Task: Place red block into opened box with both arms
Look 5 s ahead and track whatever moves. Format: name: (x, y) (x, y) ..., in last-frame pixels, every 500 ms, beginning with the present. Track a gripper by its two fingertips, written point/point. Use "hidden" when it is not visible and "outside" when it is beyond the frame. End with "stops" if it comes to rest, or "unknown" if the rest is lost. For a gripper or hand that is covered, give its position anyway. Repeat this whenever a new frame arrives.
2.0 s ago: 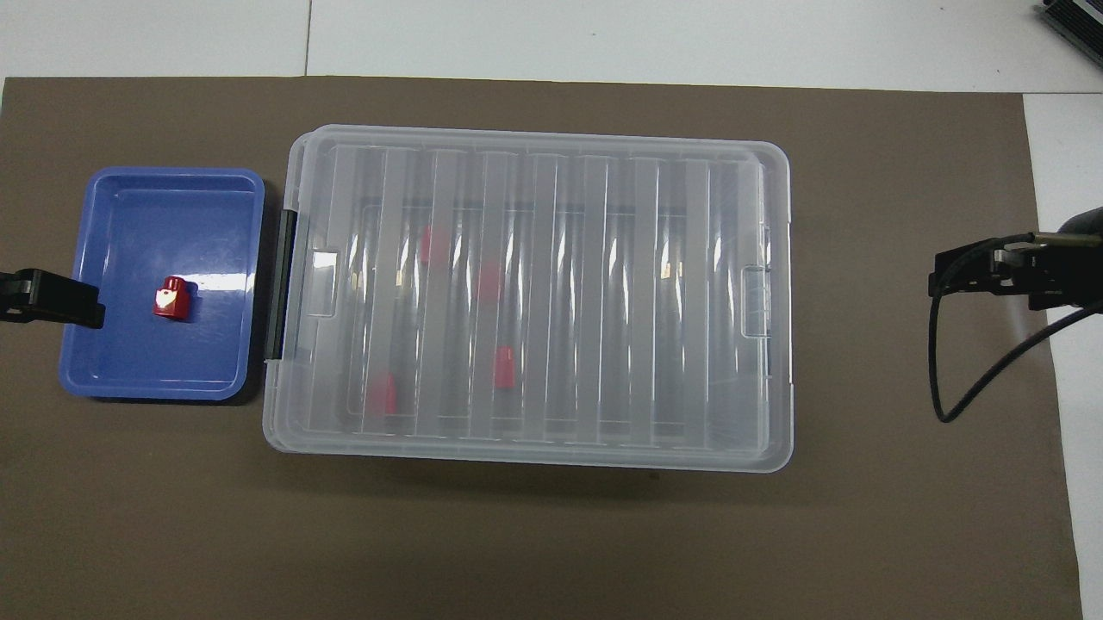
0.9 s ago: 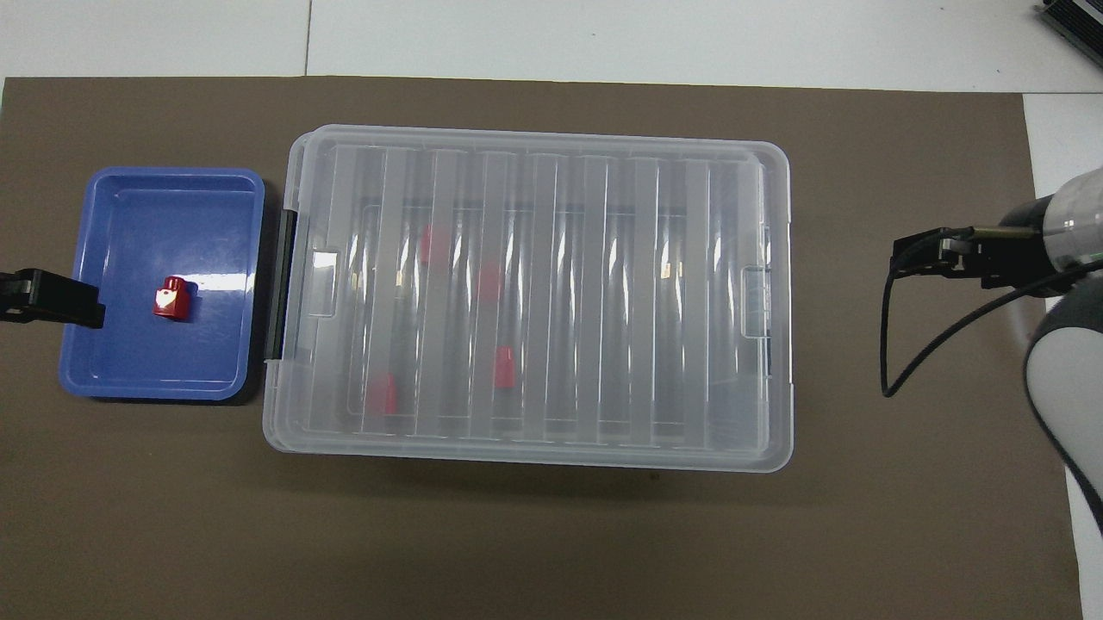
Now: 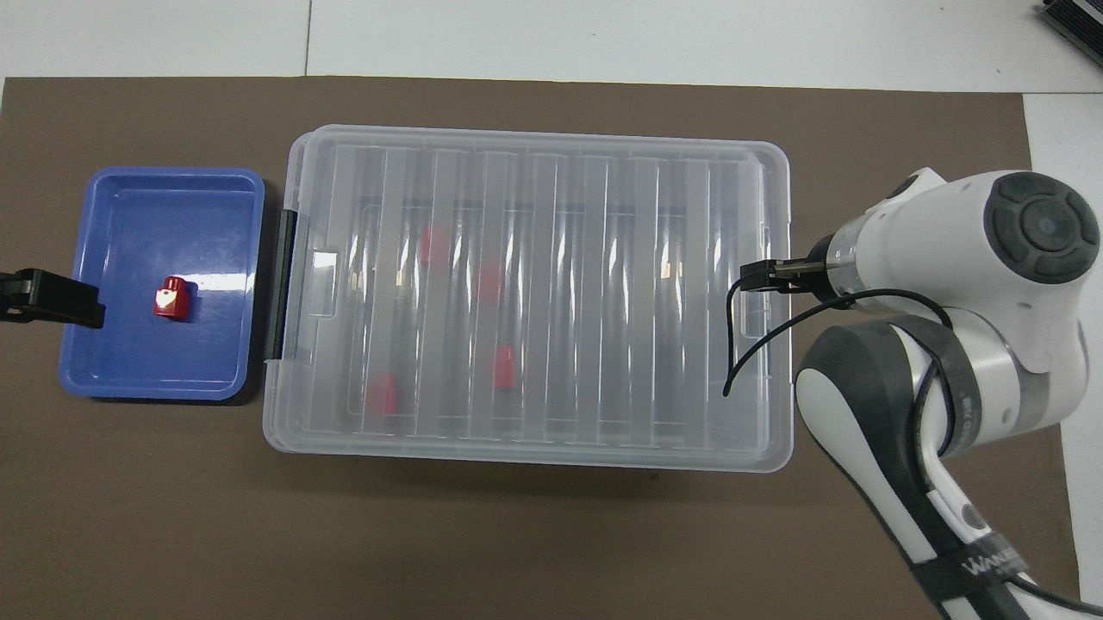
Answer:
clear plastic lid: (536, 298) (537, 298) (577, 298) (630, 301) (668, 303) (697, 305) (715, 305) (725, 306) stops
red block: (172, 298) (172, 298) (172, 298) (172, 298) (172, 298) (172, 298) (172, 298) (172, 298) (171, 296) (164, 287) (150, 276)
robot's left gripper: (90, 314)/outside (90, 314)/outside (90, 314)/outside (90, 314)/outside (77, 307)/outside (153, 307)/(78, 301) (182, 296)/(118, 288) (177, 302)/(118, 294) (179, 307)/(132, 300) (174, 305)/(152, 303) (158, 294)/(136, 293)
robot's right gripper: (826, 282)/(754, 283) (842, 298)/(771, 297) (882, 294)/(811, 297) (931, 291)/(862, 301) (965, 291)/(897, 305) (993, 292)/(925, 309) (1008, 295)/(939, 311) (1018, 296)/(949, 311) (1007, 283)/(929, 288) (1031, 256)/(940, 252) (1061, 261)/(965, 255)

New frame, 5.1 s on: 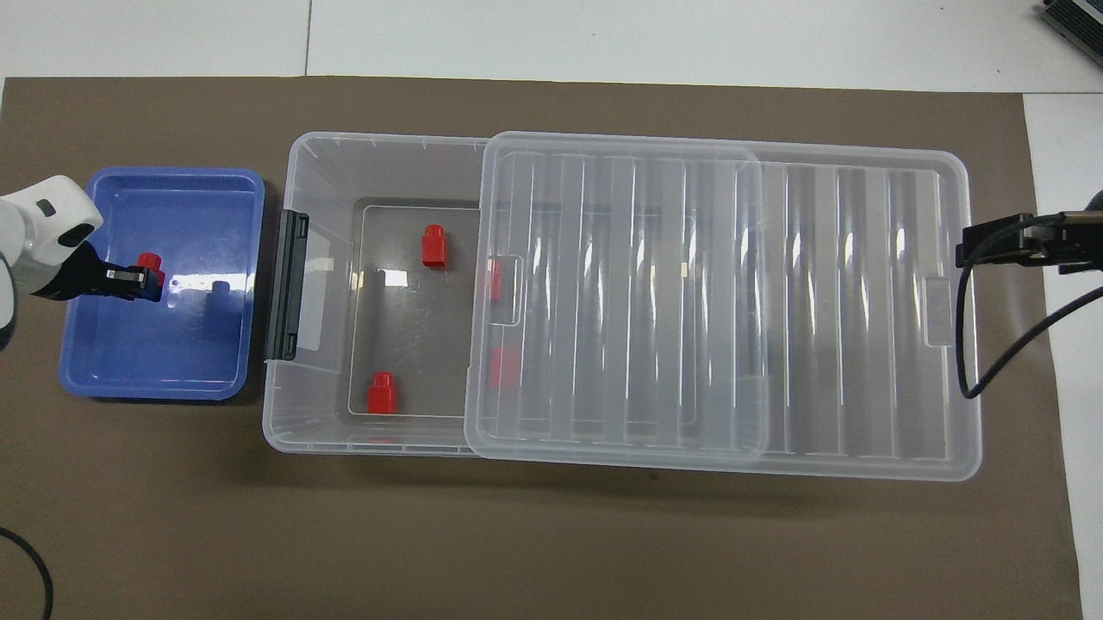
clear plastic lid: (726, 307) (726, 307) (726, 307) (726, 307) (726, 307) (726, 307) (726, 307) (726, 307) (718, 305) (667, 303) (591, 299)
red block: (148, 274) (154, 255) (265, 275) (354, 304) (405, 320) (421, 323) stops
robot's left gripper: (150, 290)/(128, 290) (162, 268)/(138, 276) (321, 267)/(297, 278) (386, 317)/(363, 325) (419, 330)/(397, 336) (435, 337)/(414, 341) (443, 333)/(404, 340) (434, 317)/(370, 331) (342, 319)/(262, 333) (115, 310)/(23, 322) (81, 315)/outside
robot's right gripper: (1060, 263)/(964, 257) (1048, 291)/(954, 285) (1047, 294)/(953, 288) (1048, 294)/(955, 288) (1046, 285)/(961, 277) (1037, 286)/(1013, 283) (1018, 293)/(1018, 293) (993, 285)/(993, 284) (972, 282)/(971, 282) (923, 278)/(923, 278) (842, 286)/(841, 286)

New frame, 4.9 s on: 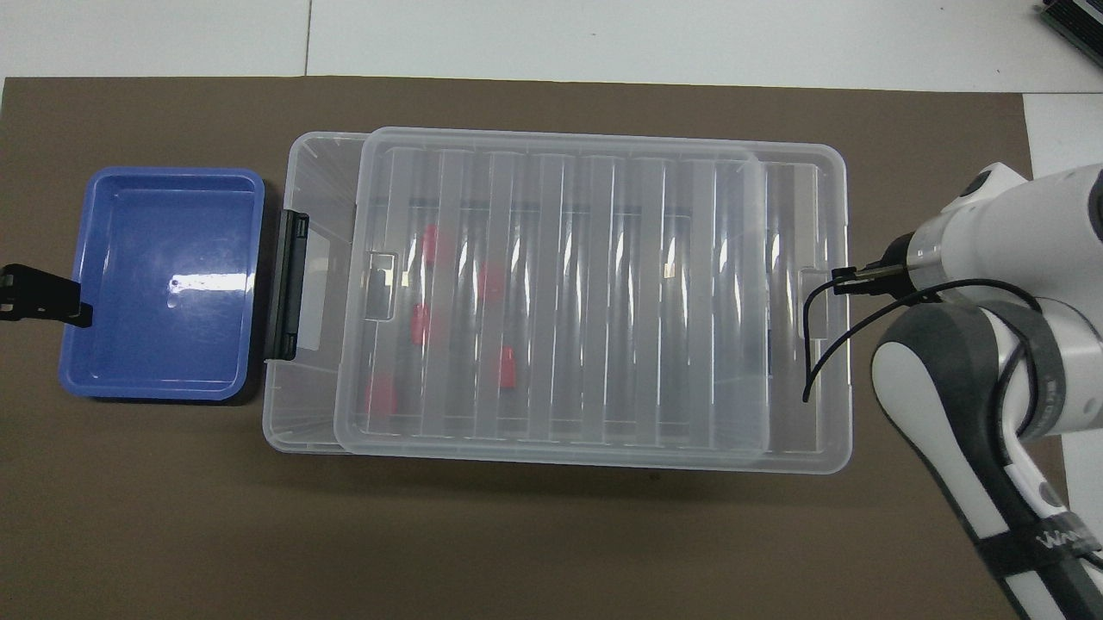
clear plastic lid: (598, 300) (541, 298) (531, 298) stops
robot's left gripper: (79, 314)/outside (147, 316)/(54, 316) (182, 319)/(91, 314) (174, 318)/(83, 314) (164, 317)/(72, 315) (151, 315)/(60, 315) (146, 315)/(55, 315) (147, 315)/(55, 315) (148, 314)/(54, 313) (141, 315)/(46, 314) (141, 315)/(46, 314)
robot's right gripper: (851, 285)/(851, 285) (797, 294)/(797, 294) (792, 295)/(791, 295) (849, 297)/(839, 296) (994, 284)/(921, 272) (1087, 251)/(995, 236) (1085, 277)/(991, 261) (1084, 279)/(990, 264) (1079, 291)/(983, 277) (1056, 299)/(962, 288) (1056, 299)/(960, 289)

